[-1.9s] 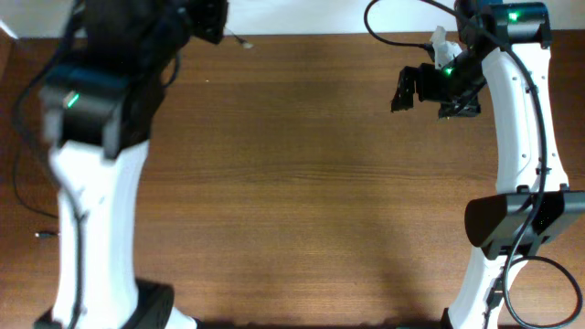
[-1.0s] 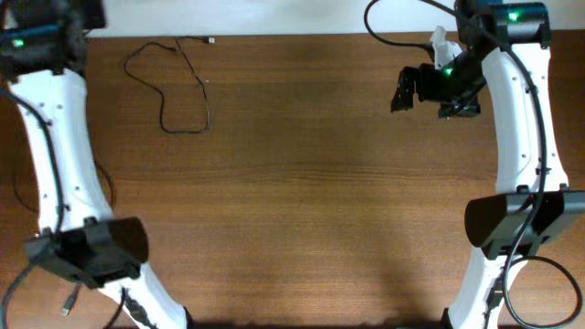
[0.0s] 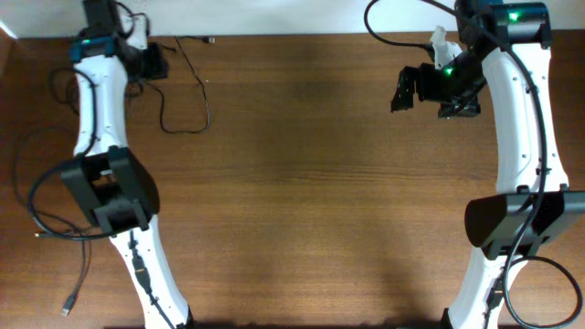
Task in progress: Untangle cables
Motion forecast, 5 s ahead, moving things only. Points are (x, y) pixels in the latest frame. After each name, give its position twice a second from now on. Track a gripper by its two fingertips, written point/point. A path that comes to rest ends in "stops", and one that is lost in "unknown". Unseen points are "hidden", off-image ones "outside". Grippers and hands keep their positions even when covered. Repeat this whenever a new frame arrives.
thin black cable: (174, 81) (174, 81) (174, 81) (174, 81) (166, 66) hidden (15, 219) (19, 219) (75, 225) stops
robot's left gripper: (157, 71)/(172, 69) (109, 30)/(167, 29) (146, 37)/(178, 35) (195, 83)/(222, 83) (200, 100)/(200, 100) outside outside outside outside/(0, 78) (184, 39)/(235, 38) (210, 52)/(260, 55)
robot's right gripper: (393, 107)/(437, 114) (422, 100)/(474, 102) (428, 104)/(482, 106) (425, 111)/(478, 113) (424, 111)/(478, 113) (424, 111)/(478, 113) (423, 111)/(476, 113) (423, 110)/(476, 113) (423, 111)/(476, 113) (422, 110)/(474, 113) (442, 124)/(501, 122)

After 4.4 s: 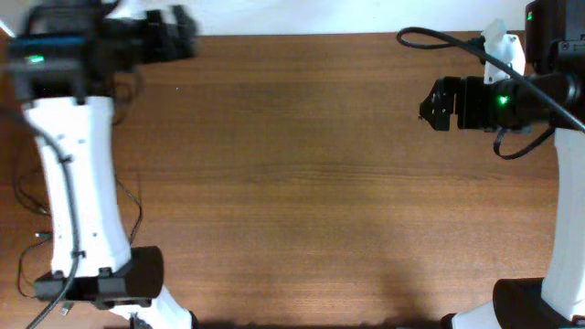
robot's left gripper: (153, 35)/(205, 29) (210, 52)/(260, 55) (210, 52)/(260, 55) (209, 53)/(260, 55) (209, 53)/(260, 55) (209, 53)/(260, 55) (209, 53)/(260, 55) (209, 53)/(259, 55) (209, 53)/(259, 55) (186, 51)/(240, 53) (158, 156)/(212, 163)
robot's right gripper: (422, 110)/(474, 113) (431, 114)/(486, 115) (477, 122)/(549, 119) (453, 154)/(515, 147) (416, 173)/(468, 151) (414, 189)/(466, 163) (403, 210)/(451, 189) stops

